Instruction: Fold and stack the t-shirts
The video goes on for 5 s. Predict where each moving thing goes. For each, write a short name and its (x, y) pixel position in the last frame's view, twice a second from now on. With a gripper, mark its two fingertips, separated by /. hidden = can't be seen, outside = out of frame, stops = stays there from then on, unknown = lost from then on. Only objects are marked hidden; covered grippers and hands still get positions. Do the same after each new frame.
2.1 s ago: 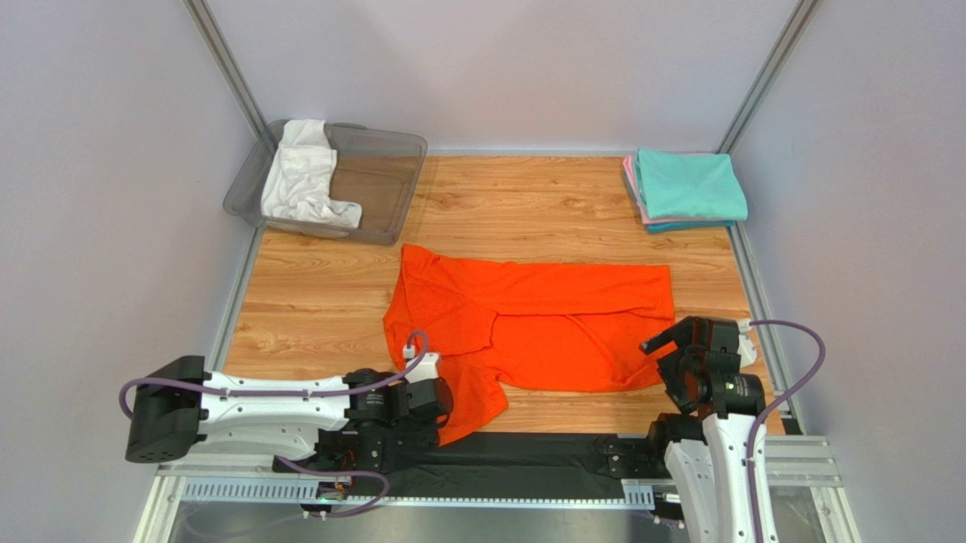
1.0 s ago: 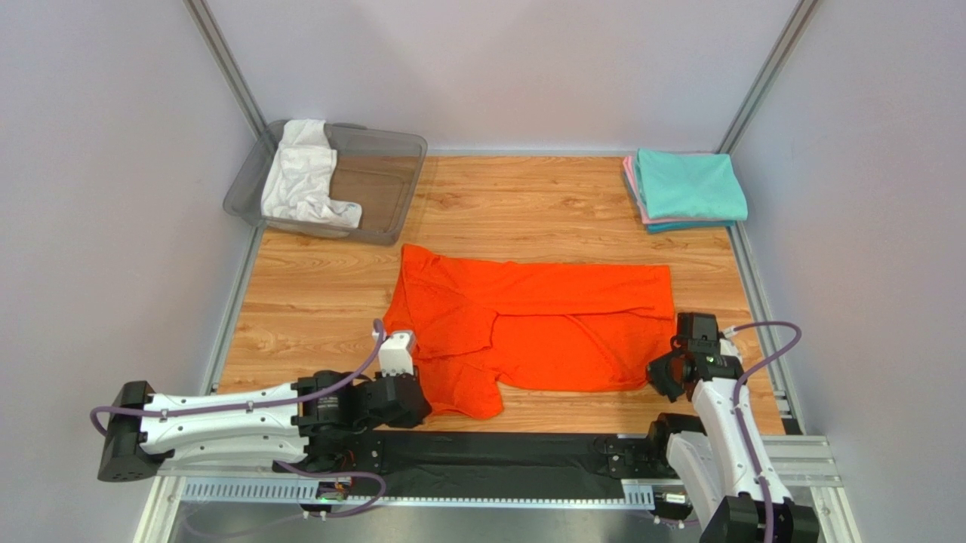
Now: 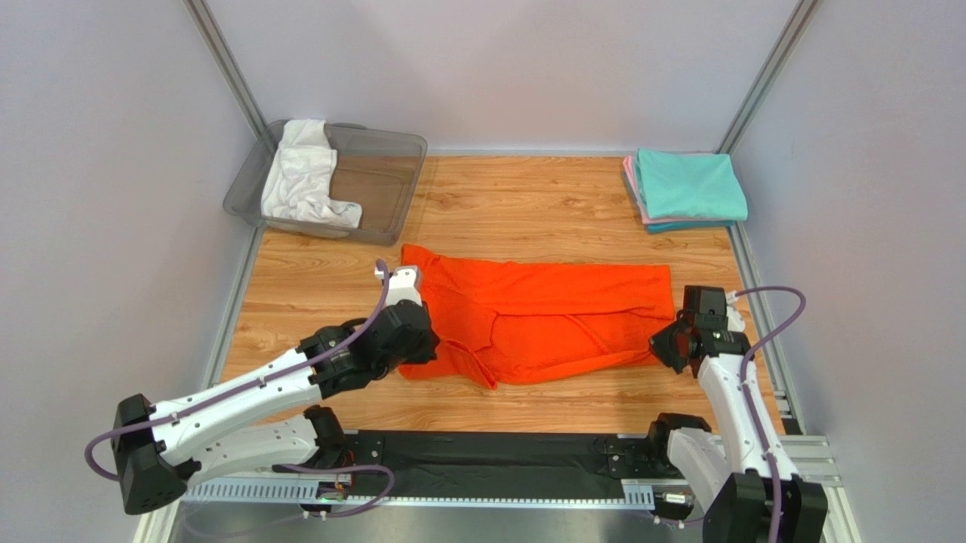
robot's left gripper: (437, 339)/(437, 339) (440, 300)/(440, 300) (440, 274)/(440, 274) (433, 261)/(433, 261) (416, 255)/(454, 248) (446, 283)/(482, 275) (466, 264)/(501, 255) (489, 246)/(523, 236) (528, 241)/(559, 231) (544, 226)/(574, 218) (506, 181)/(542, 186)
robot's right gripper: (654, 349)/(654, 349) (652, 323)/(652, 323) (650, 315)/(650, 315) (648, 308)/(654, 315) (646, 278)/(676, 310) (615, 260)/(649, 283) (599, 280)/(633, 300) (540, 389)/(579, 396) (502, 431)/(534, 420) (531, 350)/(570, 345) (558, 307)/(601, 313)

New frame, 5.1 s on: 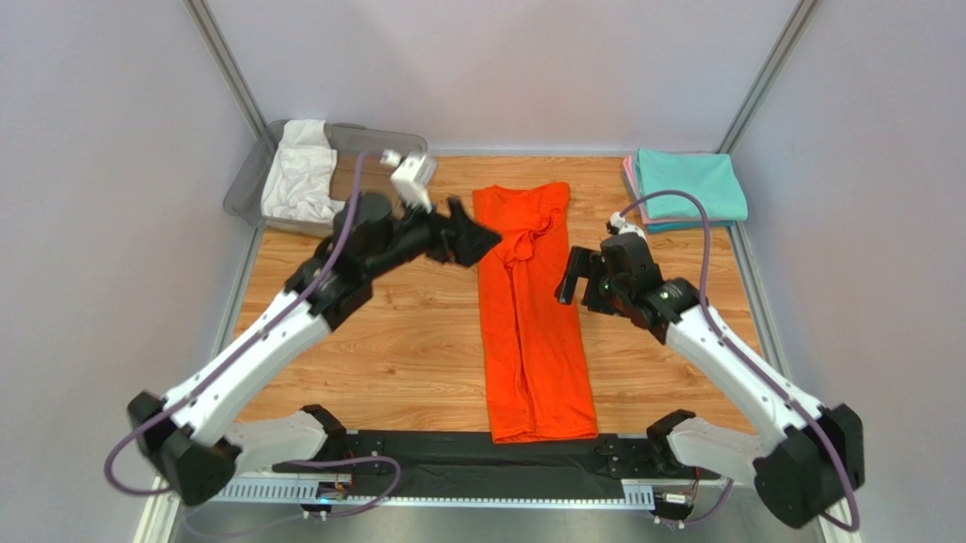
robot's left gripper: (468, 227)/(502, 236) (395, 311)/(432, 310) (386, 312)/(426, 309) (384, 308)/(424, 304) (385, 308)/(425, 305) (386, 318)/(425, 314) (438, 363)/(472, 367) (468, 425)/(497, 435) (488, 435)/(504, 440) (496, 439)/(496, 439) (492, 435)/(492, 435)
robot's right gripper: (558, 293)/(599, 301) (530, 255)/(553, 257) (525, 255)/(538, 255) (528, 255)/(529, 255) (537, 257)/(537, 257) (529, 265)/(553, 269) (562, 280)/(604, 291) (577, 344)/(616, 357) (577, 365)/(616, 380) (574, 391)/(610, 405) (573, 429)/(602, 435)

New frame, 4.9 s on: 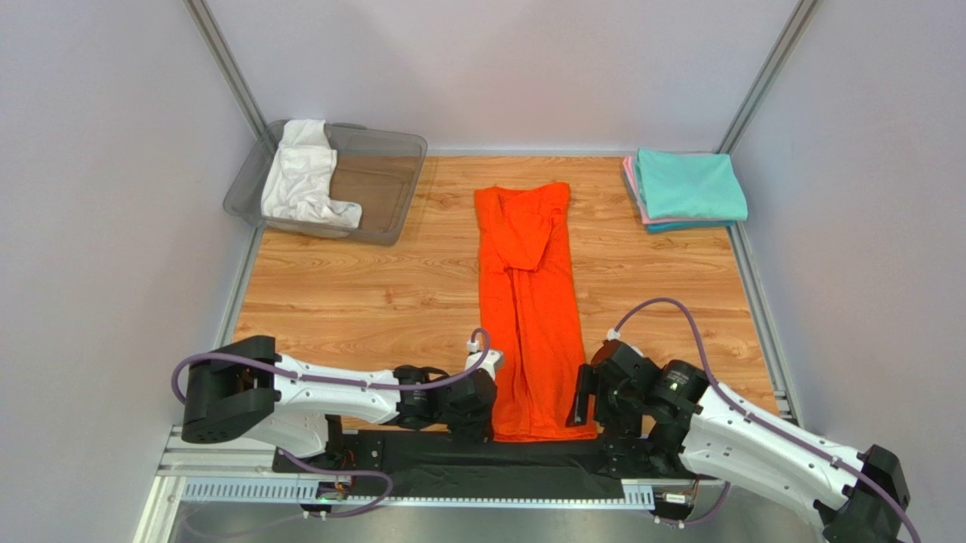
orange t-shirt: (533, 314) (533, 314) (530, 306) (529, 286) (529, 272) stops
robot's left gripper: (492, 435)/(492, 435) (492, 435)/(492, 435) (499, 416)/(499, 416) (496, 357)/(496, 357) (492, 308)/(492, 308) (494, 286)/(494, 286) (492, 279)/(492, 279) (474, 280)/(505, 283) (449, 294)/(485, 297) (464, 338)/(496, 337) (478, 342)/(488, 340)
robot's right gripper: (569, 424)/(603, 432) (583, 432)/(588, 434) (578, 397)/(578, 397) (576, 340)/(576, 340) (573, 291)/(573, 291) (565, 273)/(565, 273) (562, 269)/(562, 269) (547, 263)/(575, 274) (537, 282)/(572, 292) (555, 318)/(593, 330) (559, 327)/(596, 339)

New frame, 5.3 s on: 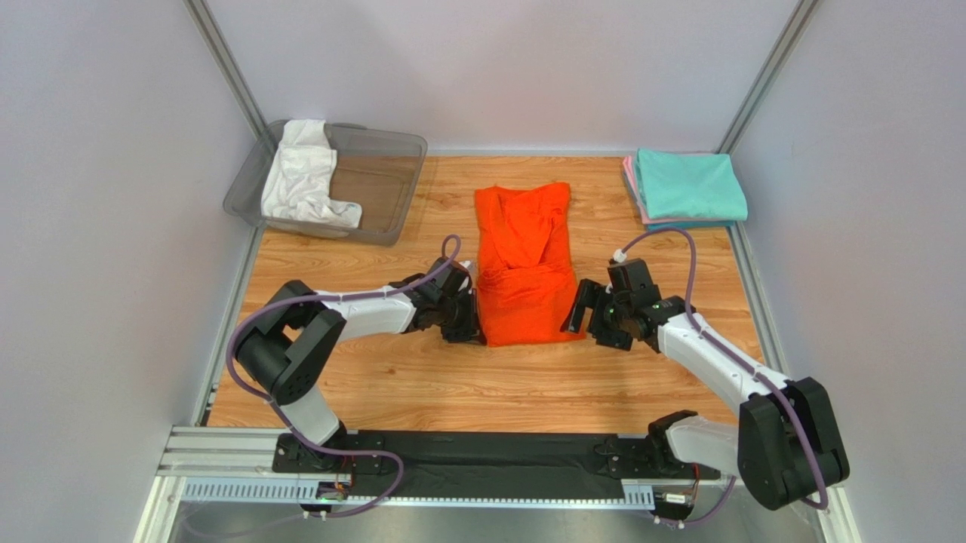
orange t-shirt: (528, 265) (526, 266) (525, 271) (523, 295) (528, 324) (532, 334) (533, 333) (535, 329) (539, 318) stops
robot's left gripper: (485, 342)/(485, 342) (482, 344)/(482, 344) (478, 345)/(478, 345) (470, 355)/(470, 355) (460, 354)/(460, 354) (472, 332)/(472, 332) (489, 312)/(489, 312) (493, 283)/(493, 283) (498, 262)/(498, 262) (497, 261)/(497, 261) (479, 254)/(515, 253)
robot's right gripper: (563, 328)/(596, 340) (578, 338)/(588, 342) (573, 341)/(573, 341) (575, 361)/(575, 361) (574, 377)/(574, 377) (578, 370)/(578, 370) (585, 355)/(585, 355) (594, 311)/(594, 311) (596, 278)/(596, 278) (595, 281)/(595, 281) (578, 251)/(605, 273)

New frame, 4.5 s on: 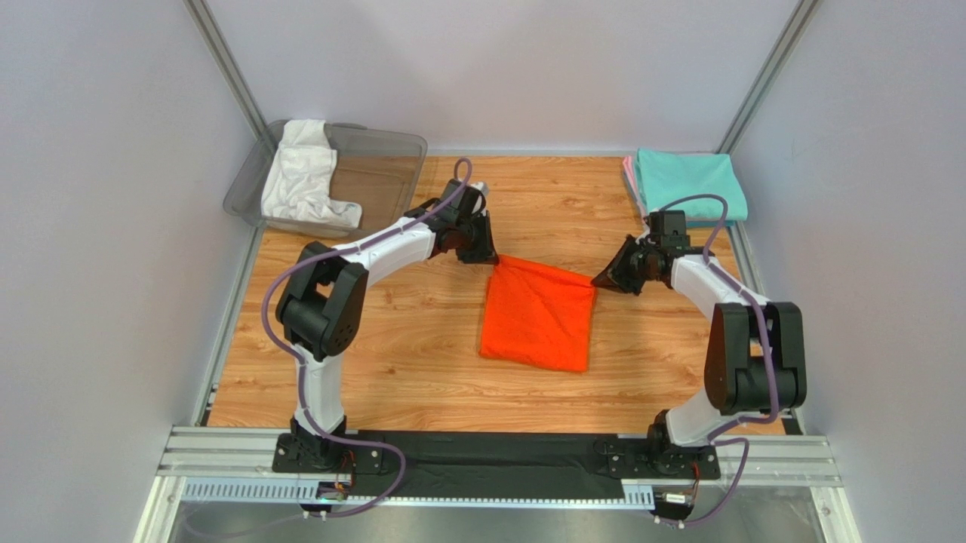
orange t-shirt: (539, 315) (539, 315) (539, 317) (539, 315) (540, 312) (540, 312) (540, 312) (540, 312) (539, 312) (544, 305) (571, 272)
robot's left gripper: (496, 261)/(498, 261) (480, 253)/(517, 252) (502, 274)/(537, 276) (494, 285)/(529, 286) (459, 262)/(497, 264) (372, 314)/(414, 308) (352, 332)/(393, 319) (349, 331)/(390, 318) (347, 333)/(386, 318) (343, 334)/(382, 319) (333, 337)/(372, 318)
robot's right gripper: (594, 281)/(595, 281) (577, 250)/(604, 272) (562, 262)/(590, 283) (558, 259)/(587, 279) (593, 225)/(635, 235) (611, 288)/(653, 301) (576, 312)/(615, 323) (559, 307)/(595, 312) (559, 308)/(581, 310) (570, 299)/(570, 299) (595, 233)/(596, 233)

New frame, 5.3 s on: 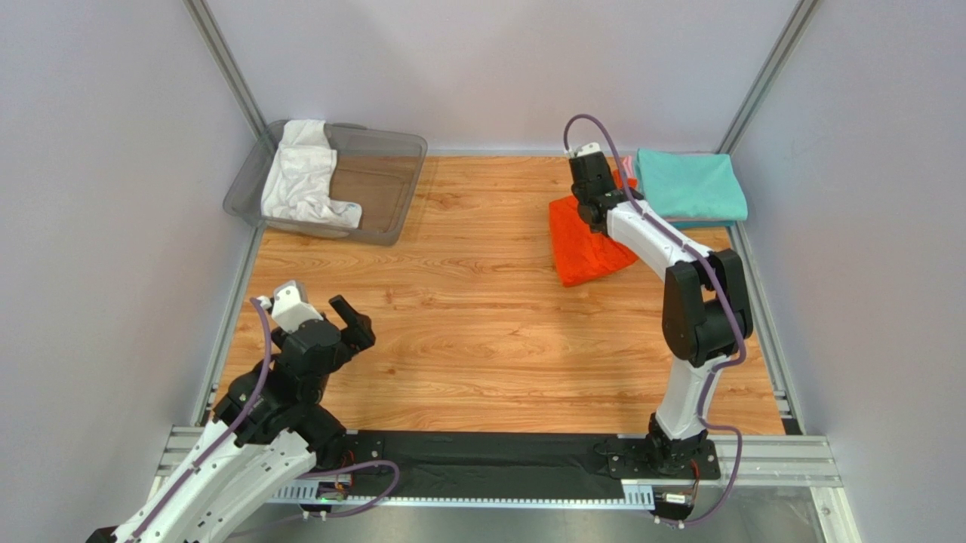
orange t-shirt: (595, 235) (640, 184) (653, 160) (675, 154) (684, 168) (691, 177) stops
robot's right gripper: (616, 211)/(616, 211) (650, 162)/(651, 162) (663, 131)/(664, 131) (688, 130)/(688, 130) (698, 150)/(698, 150) (692, 162)/(727, 154) (684, 164)/(726, 159) (664, 178)/(710, 189) (637, 263)/(681, 278) (629, 285)/(670, 300) (628, 286)/(668, 301)

